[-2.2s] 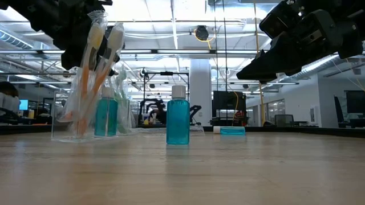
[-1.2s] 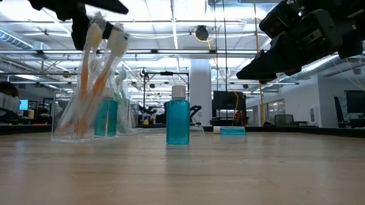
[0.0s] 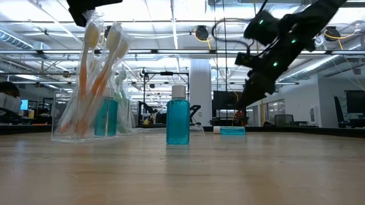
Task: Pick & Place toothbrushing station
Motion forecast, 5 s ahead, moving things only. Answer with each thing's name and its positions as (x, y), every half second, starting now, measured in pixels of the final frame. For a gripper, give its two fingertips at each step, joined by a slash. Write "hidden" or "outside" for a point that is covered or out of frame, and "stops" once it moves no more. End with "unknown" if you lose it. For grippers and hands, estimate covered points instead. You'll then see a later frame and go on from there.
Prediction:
small blue mouthwash bottle: (229, 130) (230, 130) (230, 130) (230, 130) (217, 111) (197, 62) (196, 56) (196, 50) (196, 50) (196, 52) (190, 49)
robot's left gripper: outside (122, 1)/outside (125, 5)/outside (126, 6)/outside (130, 14)/outside (159, 33)/(164, 14) (173, 42)/(181, 27) (182, 47)/(190, 32) (182, 47)/(190, 32) (187, 41)/(188, 39) (185, 35)/(185, 35)
robot's right gripper: (239, 107)/(239, 104) (235, 126)/(236, 123) (238, 137)/(239, 134) (237, 134)/(237, 132) (222, 114)/(222, 113) (201, 68)/(201, 68) (200, 59)/(201, 57) (199, 55)/(200, 54) (199, 56)/(200, 54) (199, 58)/(201, 56) (200, 57)/(202, 58)

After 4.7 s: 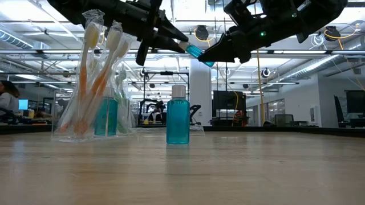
small blue mouthwash bottle: (197, 54) (177, 47) (130, 49) (102, 68) (101, 81) (100, 93) (98, 103) (97, 108) (96, 112) stops
robot's left gripper: (188, 40)/(188, 39) (175, 32)/(175, 32) (124, 29)/(124, 29) (108, 55)/(108, 55) (108, 68)/(108, 68) (107, 82)/(107, 82) (105, 85)/(105, 85) (101, 88)/(103, 87) (99, 81)/(103, 76) (115, 63)/(119, 55) (120, 35)/(122, 24)
robot's right gripper: (200, 60)/(201, 58) (199, 55)/(202, 57) (205, 39)/(207, 46) (213, 37)/(214, 45) (214, 37)/(214, 45) (215, 40)/(215, 47) (215, 41)/(215, 48) (215, 41)/(215, 48) (219, 39)/(216, 48) (228, 75)/(221, 81) (211, 111)/(205, 115)

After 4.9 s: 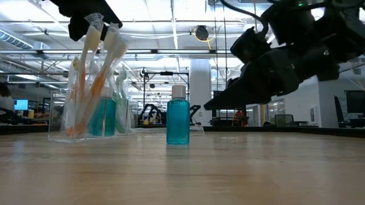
small blue mouthwash bottle: (178, 116) (178, 116) (178, 116) (177, 113) (173, 96) (167, 78) (152, 126) (146, 136) (138, 136) (129, 137) (124, 137)
robot's left gripper: (120, 39)/(123, 29) (127, 22)/(129, 10) (128, 20)/(130, 8) (128, 20)/(130, 8) outside (158, 30)/(157, 19) (164, 48)/(164, 41) (162, 37)/(162, 28) (159, 37)/(159, 28) stops
robot's right gripper: (213, 107)/(209, 110) (191, 135)/(189, 134) (184, 134)/(183, 133) (182, 130)/(182, 130) (178, 111)/(178, 111) (180, 80)/(179, 81) (183, 89)/(183, 89) (167, 127)/(166, 127) (166, 144)/(169, 137) (160, 142)/(160, 136) (144, 121)/(144, 115)

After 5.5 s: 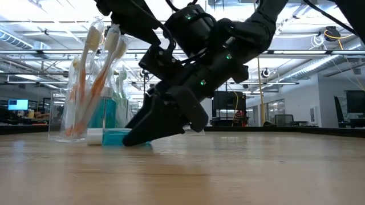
small blue mouthwash bottle: (120, 137) (142, 126) (165, 114) (195, 80) (206, 38) (208, 28) (210, 24) (212, 23) (208, 13) (217, 3) (220, 4)
robot's left gripper: (158, 38)/(158, 29) (158, 38)/(158, 29) (158, 38)/(158, 29) (159, 36)/(157, 29) (186, 36)/(183, 40) (195, 10)/(192, 16) (194, 12)/(192, 15) (194, 10)/(194, 11) outside outside outside
robot's right gripper: (140, 155)/(137, 145) (153, 165)/(150, 159) (175, 130)/(170, 127) (211, 85)/(208, 86) (214, 32)/(208, 42) (214, 32)/(208, 42) (216, 26)/(209, 38) (217, 26)/(209, 38) (215, 22)/(207, 34) (225, 0)/(216, 13) (223, 3)/(214, 16)

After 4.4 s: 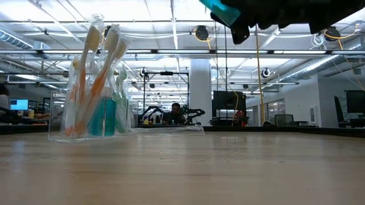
small blue mouthwash bottle: (216, 3) (223, 2) (209, 15) (208, 12) (208, 12) (208, 14) (207, 16) (192, 13) (154, 18) (124, 38) (120, 63)
robot's left gripper: outside outside outside (191, 11)/outside (195, 17)/(201, 1) (197, 12)/outside (200, 4)/(200, 4) outside outside (122, 23)/(122, 23) (130, 50)/(130, 50)
robot's right gripper: (221, 5)/(213, 18) outside/(217, 13) (214, 18)/(209, 26) (214, 16)/(208, 24) (214, 16)/(209, 24) (214, 17)/(209, 25) (214, 17)/(208, 26) (224, 16)/(217, 25) (237, 13)/(228, 24) stops

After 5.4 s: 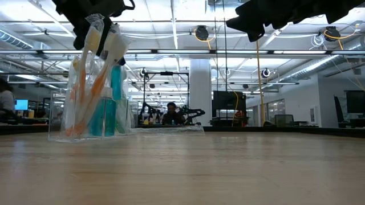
small blue mouthwash bottle: (96, 113) (101, 113) (104, 113) (112, 113) stops
small blue mouthwash bottle: (116, 77) (121, 79) (120, 80) (116, 87) (116, 90) (119, 97) (124, 105) (127, 111) stops
small blue mouthwash bottle: (105, 113) (109, 113) (112, 113) (120, 113) stops
clear organizer with wrapped toothbrushes: (89, 116) (93, 116) (96, 116) (105, 116) stops
robot's left gripper: (124, 65)/(124, 65) (126, 67)/(126, 67) (122, 68)/(122, 68) (117, 69)/(117, 69) (119, 74)/(119, 74) (123, 80)/(123, 80) (128, 92)/(128, 92) (126, 89)/(134, 85) (128, 34)/(131, 17) outside outside

